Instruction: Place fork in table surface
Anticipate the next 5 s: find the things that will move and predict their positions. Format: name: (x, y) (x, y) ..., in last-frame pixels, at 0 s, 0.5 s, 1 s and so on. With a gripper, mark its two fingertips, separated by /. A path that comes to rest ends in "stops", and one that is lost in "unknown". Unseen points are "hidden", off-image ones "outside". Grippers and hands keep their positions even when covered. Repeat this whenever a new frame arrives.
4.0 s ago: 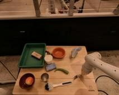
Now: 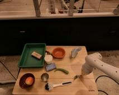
robot's right gripper: (84, 77)/(82, 74) (84, 77)/(82, 74) (83, 77)/(82, 74) (84, 76)/(82, 74) (84, 76)/(82, 74) (84, 76)/(82, 74) (84, 76)/(82, 74) (84, 76)/(82, 74) (84, 76)/(82, 74) (84, 76)/(82, 74) (85, 80)/(78, 71)

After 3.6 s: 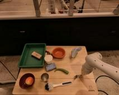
metal fork: (80, 76) (80, 76) (80, 76) (79, 76) (78, 76) stops
robot's right gripper: (84, 76)/(82, 74) (84, 76)/(82, 74) (84, 77)/(81, 73) (85, 80)/(78, 71) (86, 81)/(78, 70) stops

